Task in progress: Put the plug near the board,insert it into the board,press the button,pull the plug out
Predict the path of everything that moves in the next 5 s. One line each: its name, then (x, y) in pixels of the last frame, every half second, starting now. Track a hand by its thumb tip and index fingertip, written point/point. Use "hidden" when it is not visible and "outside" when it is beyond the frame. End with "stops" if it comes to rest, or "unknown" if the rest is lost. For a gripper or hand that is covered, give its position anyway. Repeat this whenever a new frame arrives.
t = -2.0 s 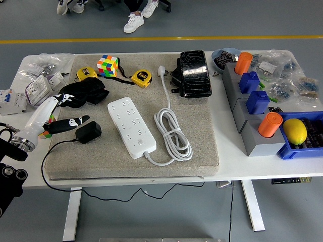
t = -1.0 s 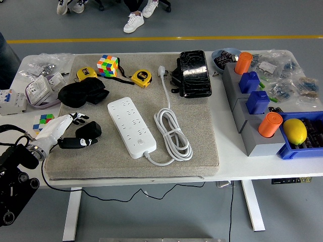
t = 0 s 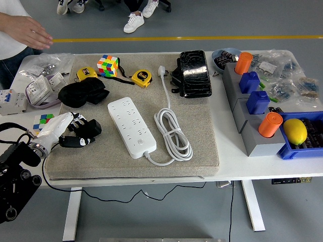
black power adapter plug: (88, 130) (91, 128) (100, 120) (112, 123) (115, 123) (114, 123) (112, 125) (112, 127) stops
white and black robot hand: (95, 139)/(88, 123) (98, 138)/(91, 121) (107, 131)/(99, 113) (118, 133)/(111, 114) (121, 133)/(114, 114) (121, 132)/(113, 114) (118, 135)/(111, 117) (119, 138)/(112, 118) (120, 139)/(114, 116) (124, 135)/(117, 110) (126, 142)/(119, 118)
human hand on the right: (42, 28)/(53, 38) (105, 76)/(119, 84) (105, 82)/(121, 100) (105, 82)/(121, 100) (105, 82)/(121, 99) (106, 81)/(122, 97) (106, 81)/(122, 96) (107, 82)/(124, 99) (110, 83)/(126, 101) (113, 84)/(126, 101) (110, 82)/(126, 99)

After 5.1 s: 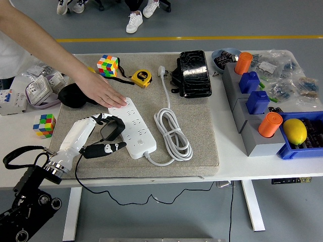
black power adapter plug: (113, 129) (113, 129) (114, 126) (117, 126) (120, 126) stops
white and black robot hand: (126, 144)/(120, 121) (125, 149)/(117, 123) (131, 145)/(121, 119) (136, 144)/(126, 118) (140, 143)/(133, 117) (146, 141)/(138, 115) (151, 140)/(145, 113) (160, 159)/(160, 133) (145, 167)/(152, 139) (138, 168)/(148, 140) (142, 158)/(150, 132)
human hand on the right: (108, 82)/(126, 99) (113, 86)/(126, 99) stops

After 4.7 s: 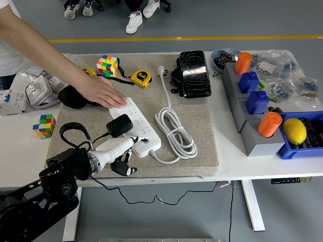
white and black robot hand: (137, 169)/(148, 141) (145, 151)/(151, 127) (151, 135)/(152, 116) (151, 130)/(147, 117) (152, 130)/(148, 116) (154, 140)/(151, 122) (143, 160)/(148, 135) (140, 166)/(146, 139) (138, 166)/(146, 140) (141, 169)/(149, 141) (140, 168)/(149, 142)

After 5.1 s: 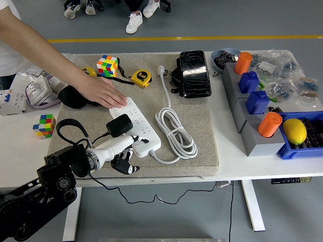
black power adapter plug: (120, 125) (120, 125) (120, 125) (120, 125) (120, 125) (120, 125) (122, 121) (109, 117) (99, 121) (97, 126) (96, 130)
white and black robot hand: (140, 168)/(148, 142) (150, 158)/(157, 129) (142, 132)/(139, 109) (135, 128)/(127, 106) (134, 132)/(123, 112) (133, 132)/(122, 114) (134, 127)/(124, 110) (122, 123)/(112, 106) (111, 126)/(102, 110) (109, 133)/(99, 114) (102, 130)/(98, 106)

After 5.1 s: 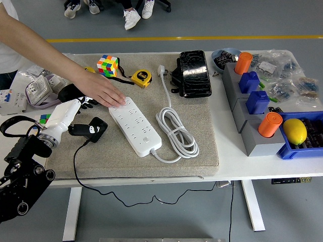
white and black robot hand: (99, 129)/(98, 103) (72, 99)/(68, 79) (57, 90)/(51, 85) (55, 87)/(50, 83) (53, 87)/(48, 83) (53, 93)/(47, 89) (52, 99)/(47, 95) (54, 99)/(49, 95) (54, 99)/(49, 95) (52, 96)/(48, 93) (53, 93)/(48, 90)

